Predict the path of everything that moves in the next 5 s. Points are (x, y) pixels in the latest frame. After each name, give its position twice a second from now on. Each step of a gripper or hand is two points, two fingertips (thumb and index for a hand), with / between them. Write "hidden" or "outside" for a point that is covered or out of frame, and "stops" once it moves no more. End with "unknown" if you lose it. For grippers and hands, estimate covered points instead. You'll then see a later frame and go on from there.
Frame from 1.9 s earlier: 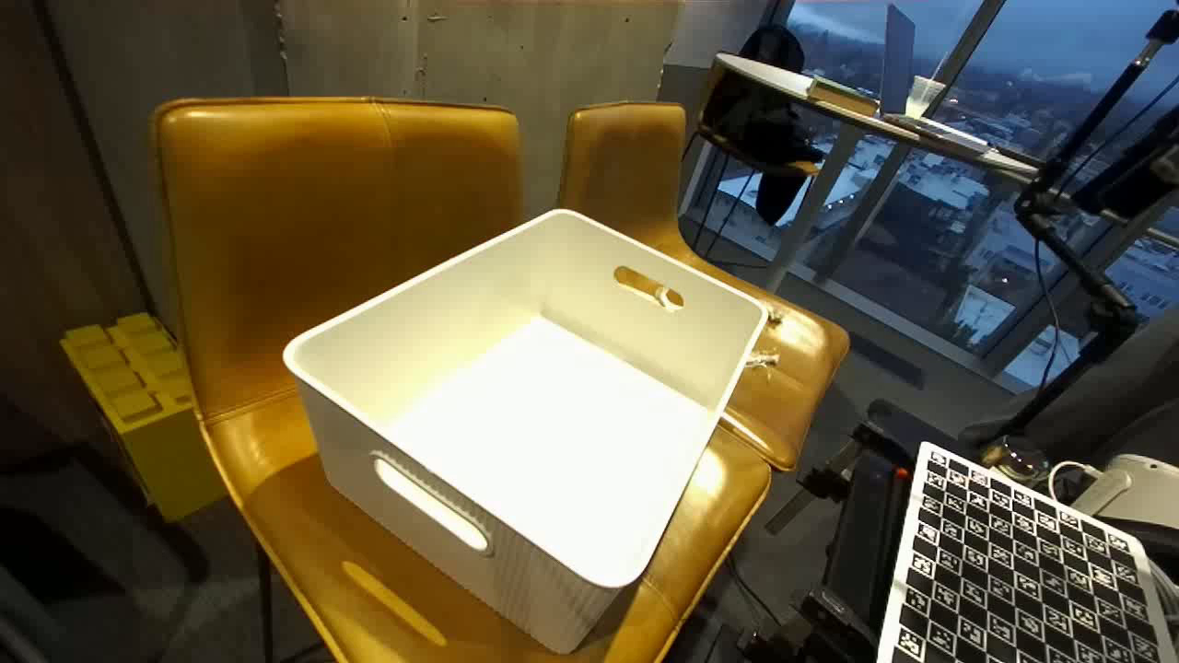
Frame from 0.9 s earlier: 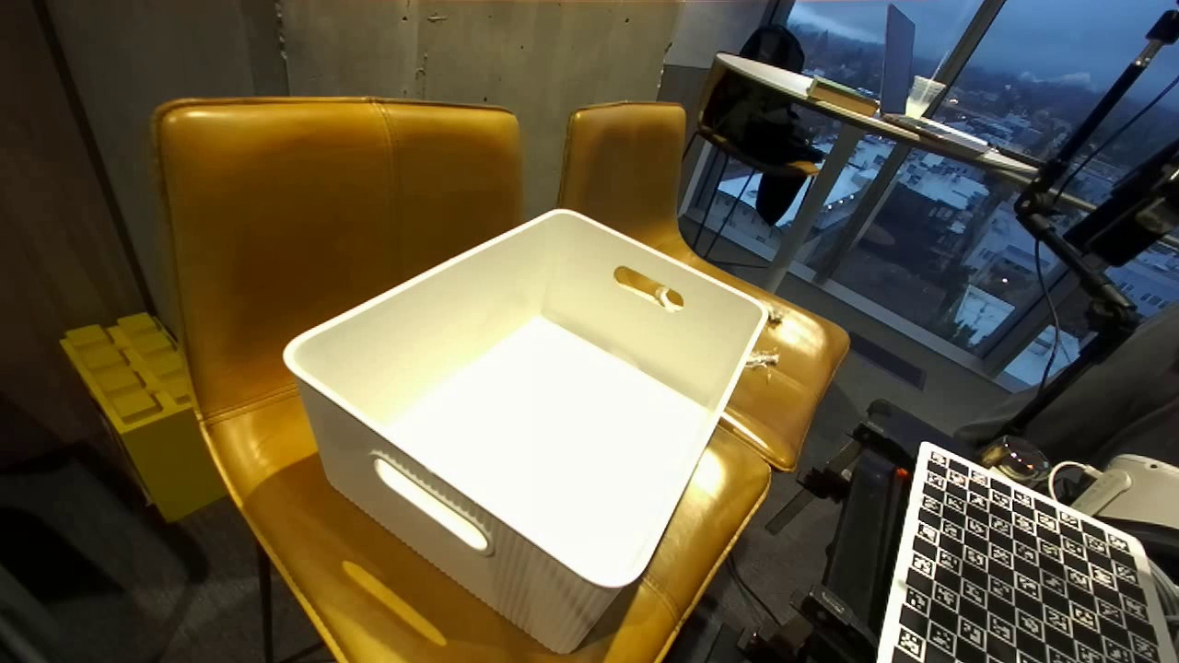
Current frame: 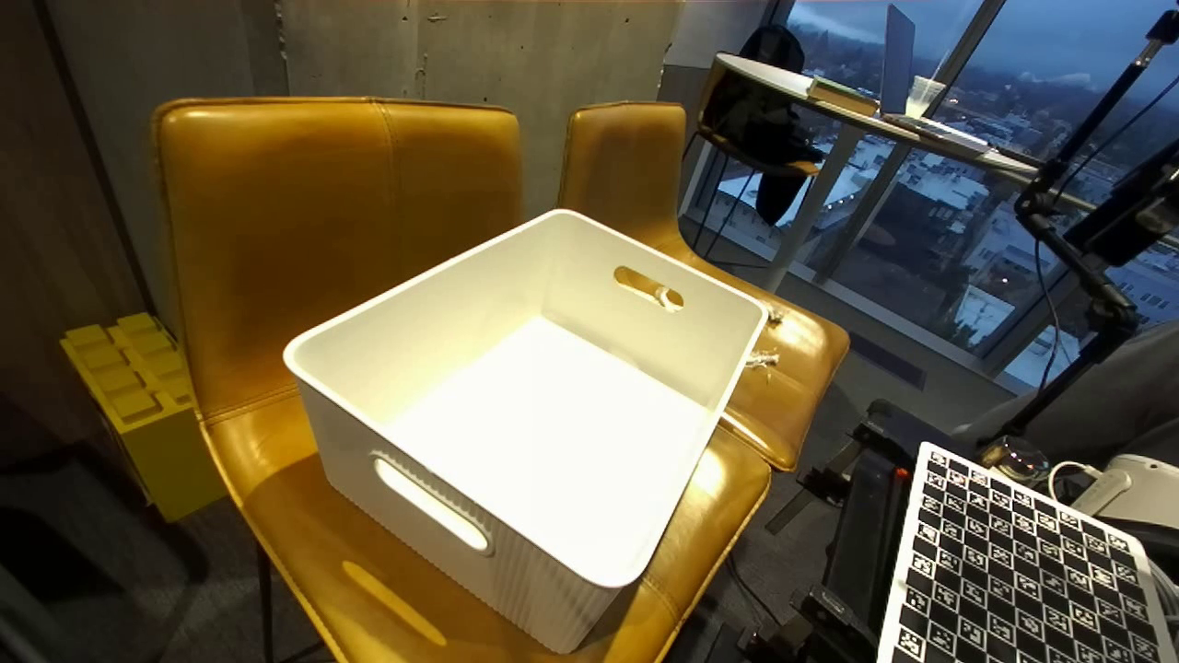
human hand: outside outside outside outside outside (1164, 245)/(1147, 267) (1138, 247)/(1112, 269) (1116, 254)/(1089, 269) (1095, 257)/(1063, 278) (1079, 271)/(1050, 293) (1071, 280)/(1043, 302)
gripper: (1076, 245)/(1099, 257) (1076, 245)/(1099, 257) (1076, 245)/(1099, 257) (1076, 245)/(1099, 257) (1056, 217)/(1066, 223) (991, 200)/(975, 201) (914, 197)/(890, 199) (842, 204)/(814, 209) (822, 218)/(798, 228) (784, 228)/(763, 242) (749, 250)/(731, 269)

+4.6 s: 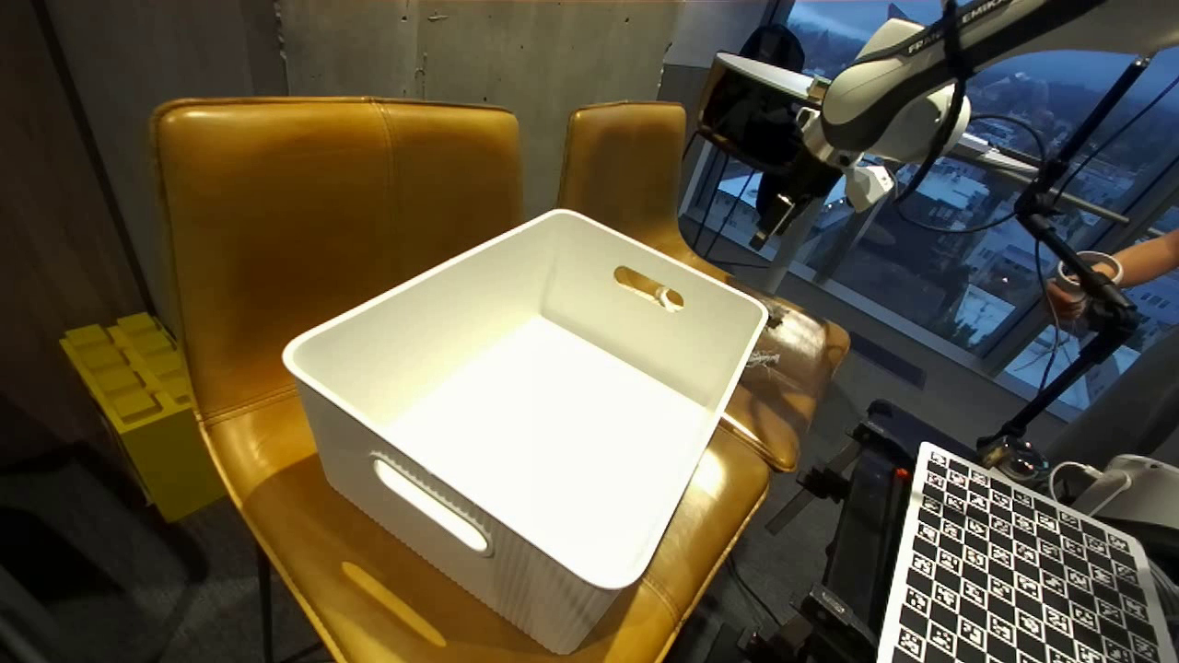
thick white braided rope: (702, 308) (702, 308) (702, 308) (702, 308) (702, 308) (702, 306) (705, 289) (709, 272) (706, 245) (700, 178) (705, 123)
human hand: (1076, 274)/(1048, 296) (1069, 282)/(1042, 304) (1063, 289)/(1036, 311) (1057, 297)/(1031, 319) (1056, 300)/(1030, 322) (1064, 293)/(1038, 315) (1102, 268)/(1078, 290) (1140, 243)/(1118, 265) (1174, 226)/(1162, 243) outside (1177, 195)/(1170, 212)
gripper: (775, 232)/(755, 247) (744, 251)/(727, 272) (734, 257)/(718, 280) (729, 272)/(714, 296) (730, 284)/(716, 308) (730, 284)/(723, 294) (733, 284)/(730, 287) (735, 254)/(733, 256) (719, 191)/(717, 194) (723, 100)/(720, 103) outside

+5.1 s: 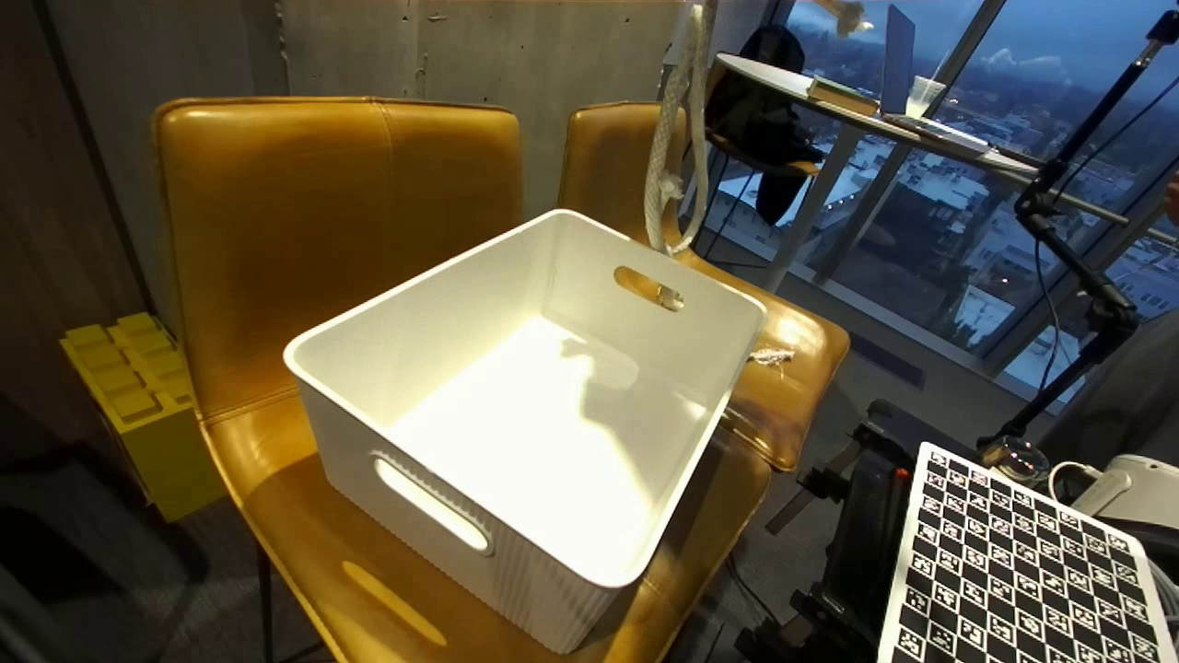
thick white braided rope: (706, 116) (738, 139) (771, 161) (801, 183) (795, 195) (789, 207) (769, 211) (745, 186) (718, 151) (715, 172) (733, 252)
human hand: (1177, 195)/(1170, 212) (1166, 197)/(1150, 216) (1156, 199)/(1131, 221) (1145, 201)/(1112, 225) (1137, 211)/(1102, 235) (1128, 220)/(1091, 244) (1131, 211)/(1094, 236) (1148, 178)/(1113, 205) (1150, 185)/(1115, 211) (1134, 251)/(1095, 274) (1128, 272)/(1099, 295)
gripper: outside outside outside (851, 79)/(848, 81) (832, 129)/(829, 131) (829, 123)/(826, 125) (809, 147)/(806, 149) (779, 90)/(775, 91) outside (780, 51)/(776, 52) (787, 225)/(783, 228)

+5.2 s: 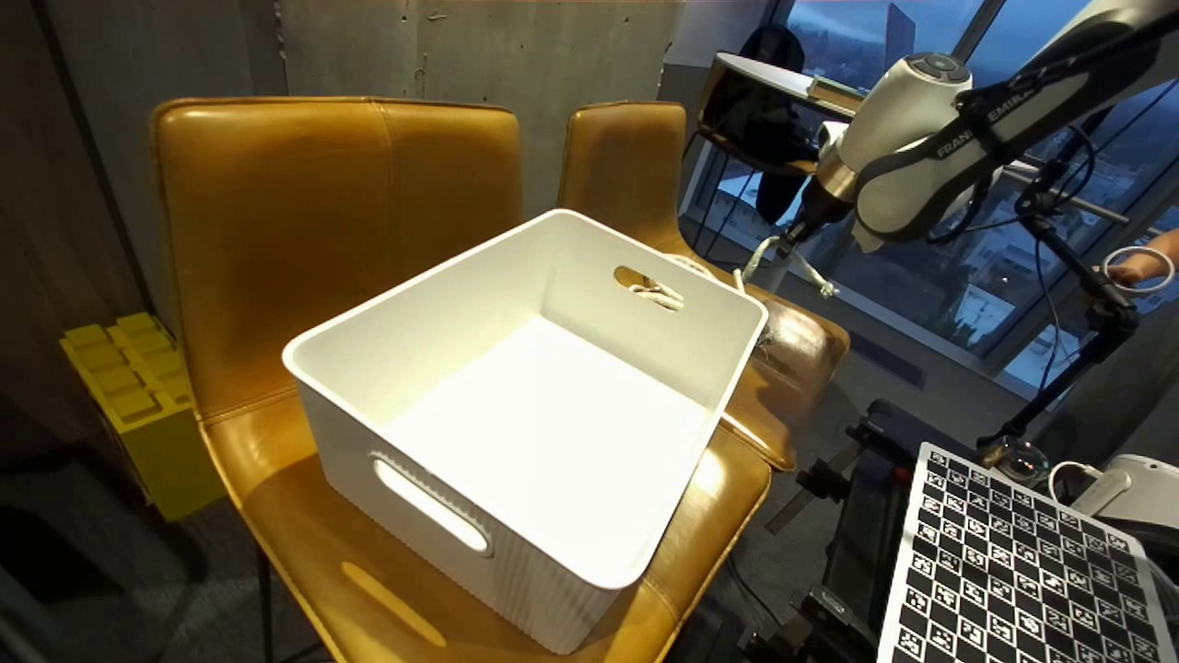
thick white braided rope: (735, 280) (732, 261) (735, 204) (736, 157) (693, 274) (687, 291) stops
human hand: (1127, 265)/(1100, 285) (1146, 207)/(1117, 230) (1153, 204)/(1124, 227) (1159, 205)/(1129, 229) (1162, 211)/(1132, 235) (1140, 229)/(1110, 252) (1114, 248)/(1083, 270) (1089, 268)/(1056, 288) (1075, 280)/(1045, 302) (1069, 289)/(1041, 310) (1064, 296)/(1038, 316)
gripper: (785, 249)/(782, 252) (769, 212)/(766, 215) (783, 80)/(778, 81) (805, 41)/(801, 41) (814, 67)/(798, 69) (825, 105)/(795, 112) (792, 200)/(763, 212) (762, 230)/(731, 240) (746, 238)/(714, 245) (732, 264)/(698, 270) (730, 281)/(696, 287)

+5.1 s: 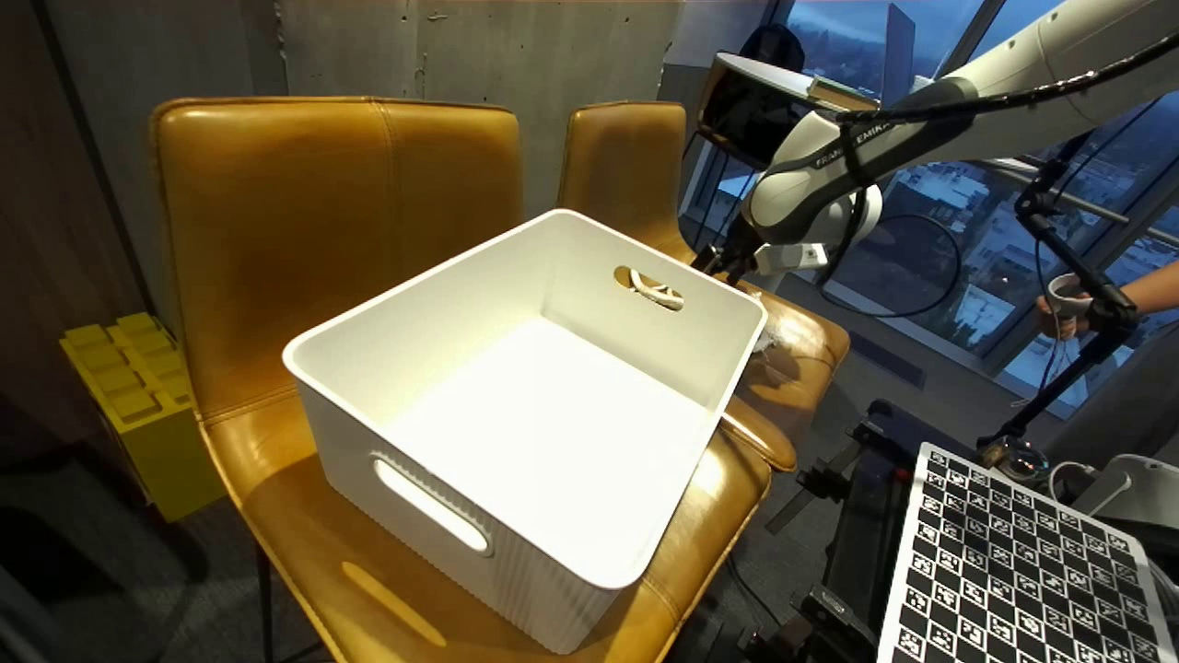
thick white braided rope: (687, 295) (690, 296) (694, 296) (700, 273) (704, 207) (708, 142) (745, 141) (761, 149) (739, 123) (740, 239) (722, 245)
human hand: (1063, 296)/(1037, 317) (1062, 303)/(1036, 323) (1086, 284)/(1057, 301) (1116, 256)/(1085, 271) outside outside outside outside outside outside outside
gripper: (729, 282)/(695, 288) (722, 291)/(691, 296) (715, 295)/(703, 297) (700, 263)/(696, 264) (691, 156)/(686, 157) (739, 46)/(734, 45) (815, 48)/(811, 47) (800, 72)/(796, 70) (784, 17)/(780, 12) (784, 180)/(779, 179) (776, 228)/(771, 227)

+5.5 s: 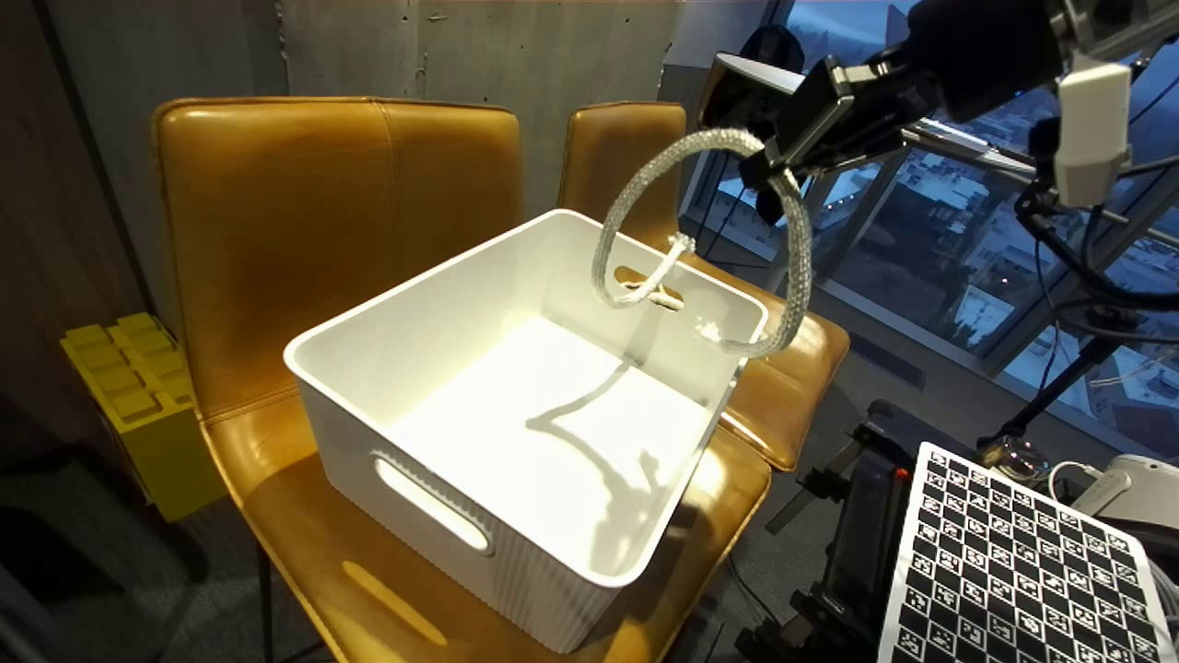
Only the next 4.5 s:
thick white braided rope: (704, 243) (680, 229) (595, 394) (584, 419) (572, 443) (567, 453) stops
human hand: outside outside outside outside outside outside (1161, 245)/(1137, 273) (1124, 255)/(1096, 279) (1088, 266)/(1055, 285) (1095, 286)/(1065, 308)
gripper: (749, 179)/(743, 177) (738, 157)/(731, 154) (730, 164)/(704, 155) (757, 179)/(695, 158) (796, 247)/(737, 232) (827, 231)/(772, 213) (848, 196)/(799, 176) (840, 227)/(795, 211) (812, 266)/(769, 264) (767, 257)/(725, 267)

